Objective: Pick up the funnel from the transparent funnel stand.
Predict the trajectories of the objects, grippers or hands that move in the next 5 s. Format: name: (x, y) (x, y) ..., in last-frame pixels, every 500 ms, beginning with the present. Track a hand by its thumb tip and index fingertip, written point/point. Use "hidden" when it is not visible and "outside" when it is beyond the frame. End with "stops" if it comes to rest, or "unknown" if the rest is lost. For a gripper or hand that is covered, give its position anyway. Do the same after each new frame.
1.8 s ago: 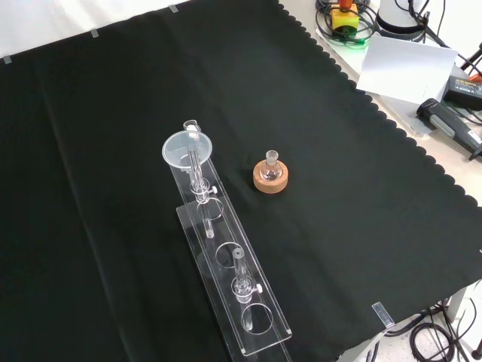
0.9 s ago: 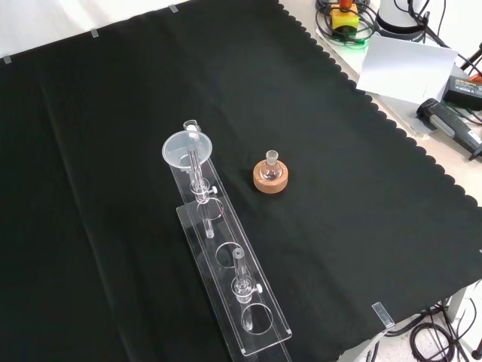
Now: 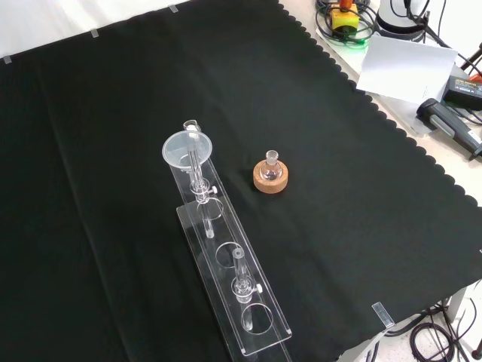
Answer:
white five-fingered robot hand: outside outside outside (253, 68)/(155, 71) (254, 93)/(158, 100) (249, 116)/(155, 126) (237, 131)/(146, 143) (236, 141)/(148, 159) (241, 146)/(154, 165) (242, 150)/(155, 165) (242, 154)/(155, 164)

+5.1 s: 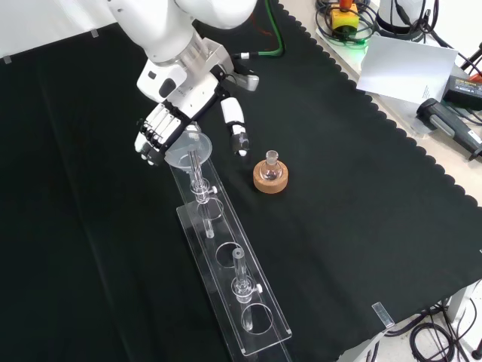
translucent plastic funnel: (188, 154) (188, 154) (188, 154) (188, 154) (188, 154) (188, 154) (186, 153) (185, 153) (184, 147) (182, 140) (177, 125)
white five-fingered robot hand: (242, 155)/(155, 164) (240, 159)/(153, 163) (235, 161)/(152, 162) (231, 162)/(149, 161) (228, 161)/(149, 160) (223, 158)/(150, 157) (214, 153)/(152, 154) (211, 154)/(152, 155) (209, 149)/(150, 148) (207, 143)/(147, 140) (202, 130)/(142, 124)

